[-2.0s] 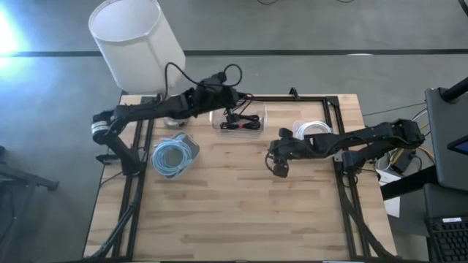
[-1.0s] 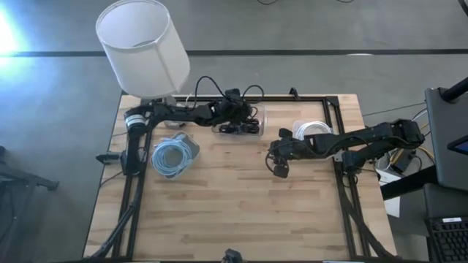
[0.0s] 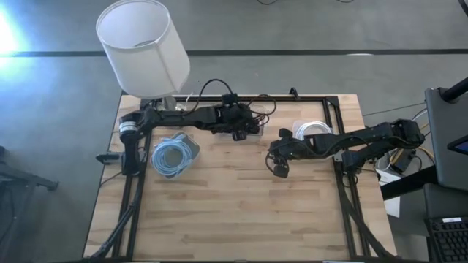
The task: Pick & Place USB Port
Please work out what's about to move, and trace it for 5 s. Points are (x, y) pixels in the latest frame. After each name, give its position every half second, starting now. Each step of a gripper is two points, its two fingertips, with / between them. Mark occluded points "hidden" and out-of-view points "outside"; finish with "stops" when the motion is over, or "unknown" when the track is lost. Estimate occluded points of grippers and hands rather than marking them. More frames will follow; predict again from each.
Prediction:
robot's left gripper: (242, 110)/(243, 116) (236, 126)/(237, 132) (221, 141)/(222, 147) (218, 140)/(220, 146) (217, 141)/(219, 147) (200, 144)/(201, 151) (186, 145)/(187, 151) (183, 148)/(184, 153) (179, 147)/(180, 153) (183, 151)/(183, 157) (184, 152)/(184, 158)
robot's right gripper: (267, 157)/(268, 152) (269, 137)/(271, 133) (267, 116)/(269, 115) (253, 119)/(254, 118) (253, 122)/(254, 120) (269, 147)/(269, 146) (285, 151)/(284, 150) (285, 154)/(285, 153) stops

